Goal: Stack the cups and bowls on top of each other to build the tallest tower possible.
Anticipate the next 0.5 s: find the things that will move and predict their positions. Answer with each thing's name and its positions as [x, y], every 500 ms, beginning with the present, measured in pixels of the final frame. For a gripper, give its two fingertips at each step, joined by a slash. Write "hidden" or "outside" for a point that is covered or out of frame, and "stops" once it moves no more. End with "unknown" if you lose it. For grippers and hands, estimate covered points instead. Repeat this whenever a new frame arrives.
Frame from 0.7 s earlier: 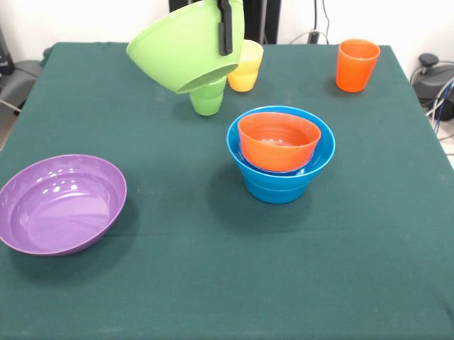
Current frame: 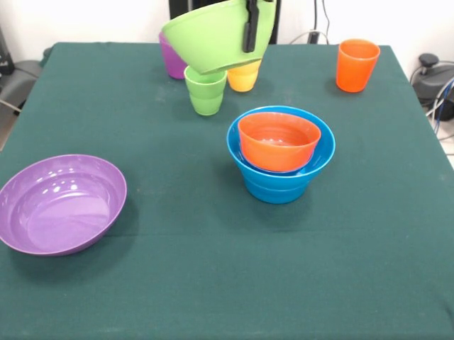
gripper: [244, 49]/[244, 49] [232, 54]/[232, 54]

